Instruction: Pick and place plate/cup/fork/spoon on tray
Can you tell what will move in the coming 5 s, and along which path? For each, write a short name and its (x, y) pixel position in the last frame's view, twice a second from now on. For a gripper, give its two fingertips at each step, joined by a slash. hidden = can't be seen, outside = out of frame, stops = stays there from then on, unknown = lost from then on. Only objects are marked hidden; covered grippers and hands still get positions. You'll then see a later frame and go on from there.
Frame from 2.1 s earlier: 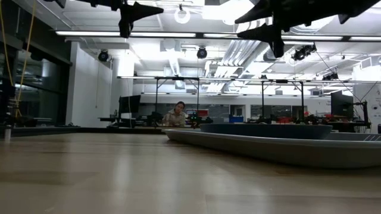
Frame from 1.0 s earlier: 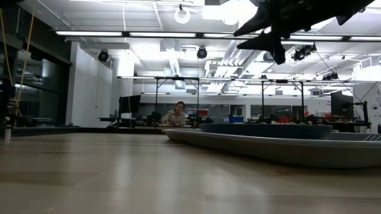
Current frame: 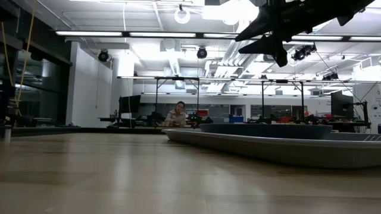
gold faceted cup: hidden (52, 58) (139, 65) (211, 82) (235, 94) (240, 104) (243, 110) (242, 112) stops
robot's left gripper: outside outside (159, 51)/(159, 51) (208, 69)/(208, 69) (233, 92)/(233, 92) (233, 100)/(234, 100) (235, 101)/(237, 100) (238, 97)/(245, 95) (235, 96)/(243, 94) (228, 84)/(235, 81) (197, 45)/(197, 45)
robot's right gripper: (237, 41)/(240, 51) (237, 40)/(240, 50) (244, 7)/(246, 18) (244, 5)/(246, 16) outside/(245, 10) outside/(245, 9) outside/(245, 8) outside/(245, 8) outside/(245, 10) outside/(245, 10) (243, 18)/(245, 26)

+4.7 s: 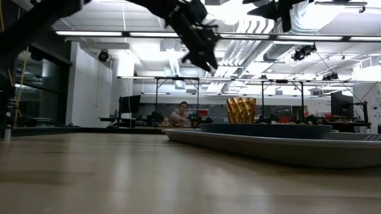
robot's left gripper: (213, 71)/(219, 69) (185, 27)/(186, 27) outside outside outside (102, 3)/(102, 3) (93, 8)/(93, 8) (93, 7)/(93, 7) (96, 18)/(96, 18) (95, 16)/(95, 16) (93, 14)/(93, 14)
robot's right gripper: (244, 3)/(247, 13) (239, 26)/(241, 30) (236, 14)/(236, 14) (238, 6)/(238, 6) outside stops

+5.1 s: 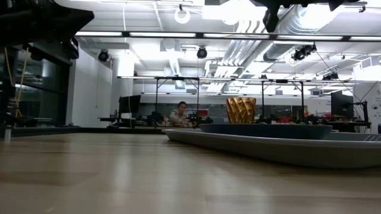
robot's left gripper: (93, 14)/(93, 14) (93, 17)/(93, 17) (88, 43)/(88, 43) stops
robot's right gripper: outside outside outside outside outside (294, 44)/(294, 44) (293, 63)/(293, 63) stops

